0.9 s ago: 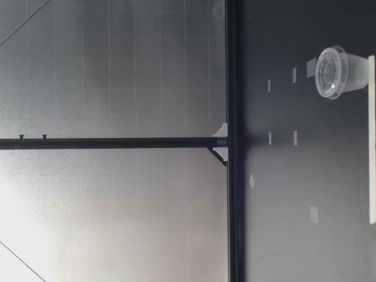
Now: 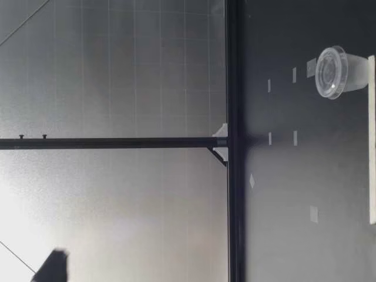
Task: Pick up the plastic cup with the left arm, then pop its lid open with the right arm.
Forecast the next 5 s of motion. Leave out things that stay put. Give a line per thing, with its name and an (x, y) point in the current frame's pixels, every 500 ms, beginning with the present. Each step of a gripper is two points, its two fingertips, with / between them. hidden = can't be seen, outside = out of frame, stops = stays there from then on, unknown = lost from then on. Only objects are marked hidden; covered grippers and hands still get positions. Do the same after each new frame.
clear plastic cup: (345, 72) (345, 72) (345, 72) (345, 72) (345, 72) (345, 72) (345, 72) (342, 73) (344, 69) (345, 65) (261, 69)
clear plastic lid: (330, 72) (330, 72) (330, 72) (330, 72) (330, 72) (330, 72) (330, 72) (328, 70) (334, 62) (340, 53) (253, 58)
left gripper: (66, 252)/(57, 249) (152, 217)/(142, 214) (238, 183)/(227, 179) (291, 154)/(276, 153) (322, 130)/(301, 134) (348, 110)/(324, 117) (357, 96)/(335, 102) (357, 76)/(332, 87) (361, 73)/(337, 82) (364, 69)/(343, 76) (285, 73)/(267, 76)
right gripper: outside outside (273, 41)/(267, 45) (285, 45)/(279, 49) (305, 52)/(298, 56) (317, 55)/(311, 60) (318, 56)/(311, 61) (330, 53)/(323, 58) (333, 52)/(326, 57) (335, 50)/(329, 55) (229, 32)/(222, 35)

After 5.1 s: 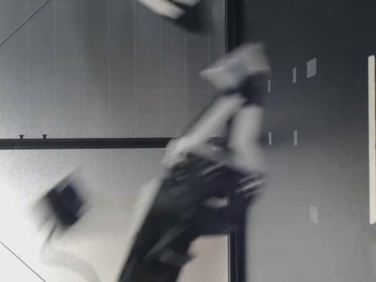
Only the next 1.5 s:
clear plastic cup: (240, 70) (153, 82) (135, 91) (142, 89)
clear plastic lid: (231, 59) (140, 73) (112, 90) hidden
left gripper: (266, 74)/(248, 76) (169, 81)/(162, 85) (150, 82)/(145, 87) (158, 83)/(153, 88)
right gripper: (203, 28)/(195, 31) (124, 44)/(168, 57) (65, 46)/(126, 68) outside

